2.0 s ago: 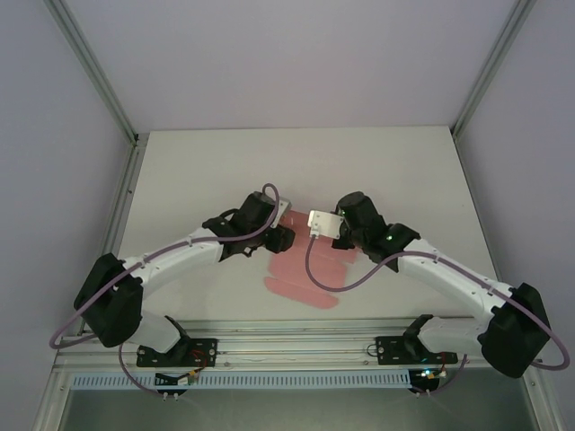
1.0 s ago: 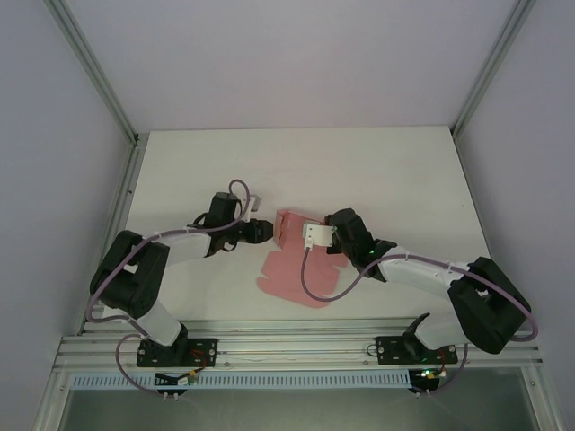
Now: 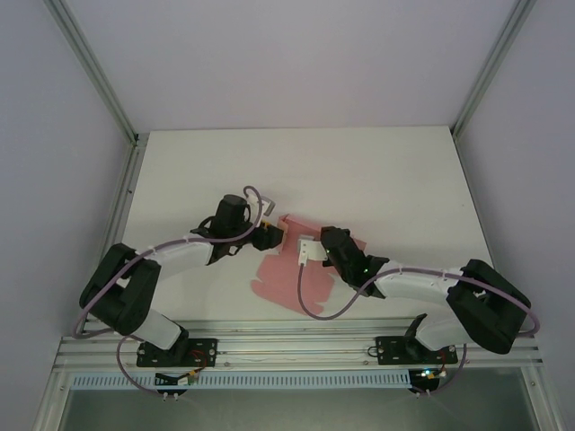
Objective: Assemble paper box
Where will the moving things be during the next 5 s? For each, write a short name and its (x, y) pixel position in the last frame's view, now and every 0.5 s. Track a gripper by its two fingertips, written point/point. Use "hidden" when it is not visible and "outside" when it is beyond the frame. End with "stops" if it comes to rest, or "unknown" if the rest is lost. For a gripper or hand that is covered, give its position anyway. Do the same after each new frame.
pink paper box: (303, 262) (311, 238) (299, 236) (299, 241) (299, 244) (299, 244) (299, 245) (302, 244) stops
robot's left gripper: (273, 223)/(284, 231) (258, 214)/(271, 221) (249, 214)/(262, 219) (268, 207)/(272, 210) (271, 216)/(277, 220) (276, 221)/(280, 225) (254, 204)/(267, 210) (256, 215)/(266, 218) (271, 213)/(277, 217) (275, 215)/(284, 220) (274, 221)/(283, 227)
robot's right gripper: (326, 229)/(326, 229) (323, 207)/(323, 207) (317, 209)/(317, 209) (319, 214)/(319, 214) (320, 215)/(320, 215) (320, 215)/(320, 215) (319, 214)/(319, 214) (317, 208)/(317, 208) (319, 211)/(319, 211) (320, 212)/(320, 212) (319, 219)/(319, 219)

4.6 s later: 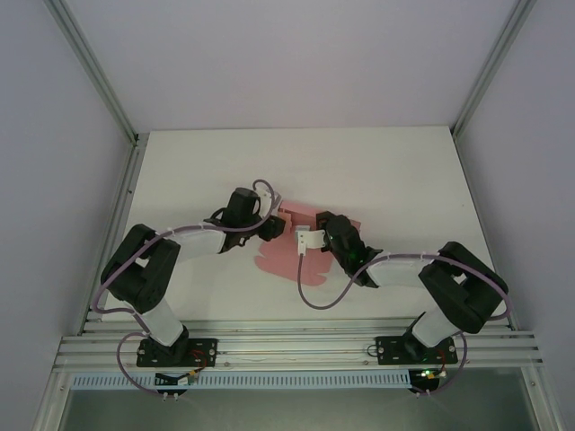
pink paper box: (304, 239) (304, 242) (303, 244) (303, 244) (303, 242) (307, 241) (302, 215) (304, 218) (314, 232) (320, 239) (310, 251)
robot's left gripper: (275, 215)/(284, 221) (274, 220)/(284, 226) (275, 221)/(284, 227) (283, 219)/(283, 219) (282, 215)/(282, 215) (283, 214)/(283, 214) (270, 206)/(270, 206) (272, 206)/(272, 206) (300, 209)/(300, 209) (312, 213)/(312, 213) (313, 215)/(313, 215)
robot's right gripper: (321, 214)/(321, 214) (320, 219)/(320, 219) (320, 224)/(320, 224) (319, 225)/(319, 225) (319, 225)/(319, 225) (324, 224)/(324, 224) (318, 223)/(328, 203) (371, 164)/(412, 157) (354, 181)/(380, 184) (315, 194)/(335, 193) (315, 205)/(324, 197)

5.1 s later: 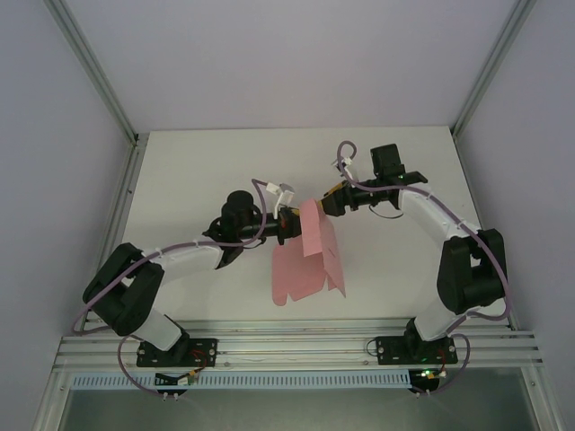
pink paper box: (307, 253) (333, 233) (314, 221) (314, 222) (316, 240) (310, 248) (306, 250) (304, 246) (301, 240) (299, 235) (303, 221)
robot's left gripper: (314, 216)/(314, 216) (307, 199)/(307, 199) (281, 189)/(281, 189) (285, 195)/(285, 195) (287, 214)/(287, 214) (286, 219)/(286, 219) (284, 220)/(284, 220) (280, 222)/(280, 222) (277, 217)/(277, 217) (271, 217)/(271, 217) (269, 217)/(269, 217)
robot's right gripper: (315, 207)/(324, 198) (312, 188)/(324, 188) (299, 180)/(309, 187) (302, 173)/(321, 180) (348, 167)/(380, 157) (351, 216)/(371, 186) (341, 235)/(352, 202) (338, 236)/(347, 207) (341, 206)/(347, 181) (335, 205)/(336, 194) (332, 191)/(332, 191)

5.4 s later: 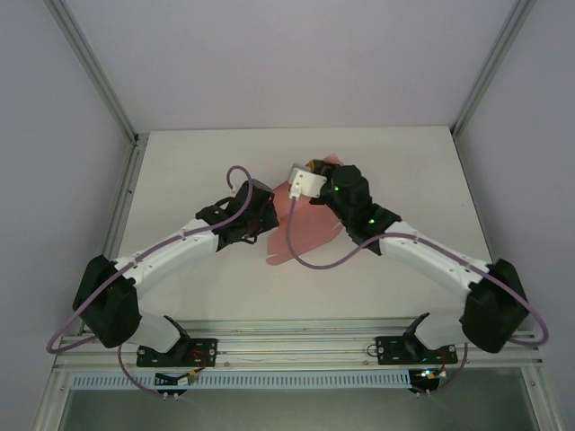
pink paper box: (307, 209) (306, 213) (305, 216) (304, 220) (298, 224) (297, 226) (296, 223) (310, 199) (310, 191) (309, 184) (301, 187)
robot's left gripper: (272, 214)/(272, 214) (270, 207)/(270, 207) (276, 204)/(276, 204) (276, 203)/(276, 203) (271, 204)/(271, 204) (273, 203)/(273, 203) (272, 206)/(272, 206) (277, 199)/(277, 199) (276, 194)/(276, 194) (271, 182)/(271, 182) (272, 179)/(272, 179)
robot's right gripper: (313, 163)/(313, 163) (323, 180)/(324, 178) (332, 196)/(334, 186) (332, 193)/(333, 183) (344, 189)/(345, 180) (336, 197)/(337, 189) (330, 183)/(330, 183) (317, 158)/(317, 158) (309, 157)/(312, 156) (331, 180)/(363, 168) (373, 193)/(403, 198)

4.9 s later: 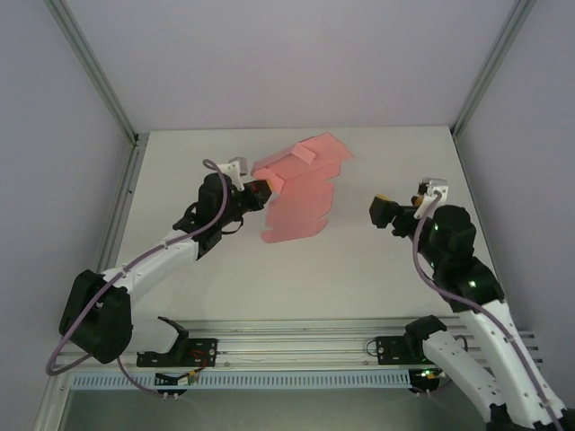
pink paper box: (301, 186) (303, 189) (303, 189) (295, 187) (293, 192) (297, 210) (297, 222) (293, 227) (287, 227) (284, 227) (289, 220)
robot's left gripper: (269, 182)/(269, 182) (274, 179)/(274, 179) (275, 180)/(275, 180) (275, 183)/(275, 183) (266, 185)/(266, 185) (268, 192)/(268, 192) (273, 201)/(273, 201) (272, 202)/(272, 202) (268, 201)/(268, 201) (263, 204)/(263, 204) (267, 206)/(267, 206)
robot's right gripper: (380, 195)/(414, 198) (347, 184)/(362, 185) (341, 175)/(348, 175) (324, 175)/(330, 176) (320, 178)/(337, 179) (371, 191)/(397, 186) (356, 188)/(369, 179) (328, 212)/(333, 202) (309, 212)/(317, 200) stops

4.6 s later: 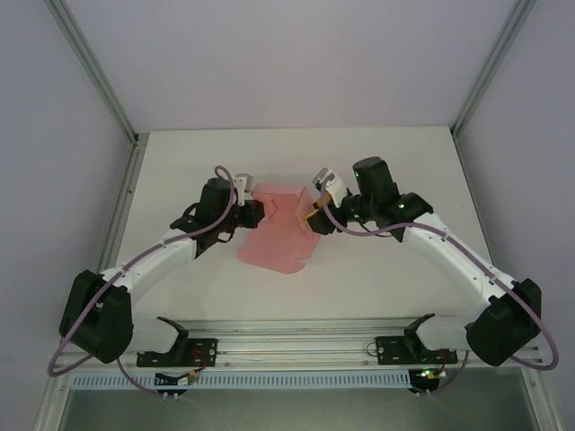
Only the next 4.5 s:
pink paper box: (284, 227) (290, 218) (298, 207) (299, 205) (302, 215) (299, 217) (291, 214) (293, 205) (301, 190) (299, 191)
robot's right gripper: (307, 218)/(316, 206) (309, 205)/(319, 195) (312, 182)/(319, 177) (315, 181)/(328, 171) (320, 190)/(335, 173) (314, 193)/(322, 183) (313, 187)/(313, 187) (321, 175)/(321, 175) (316, 160)/(316, 160) (323, 155)/(323, 155)

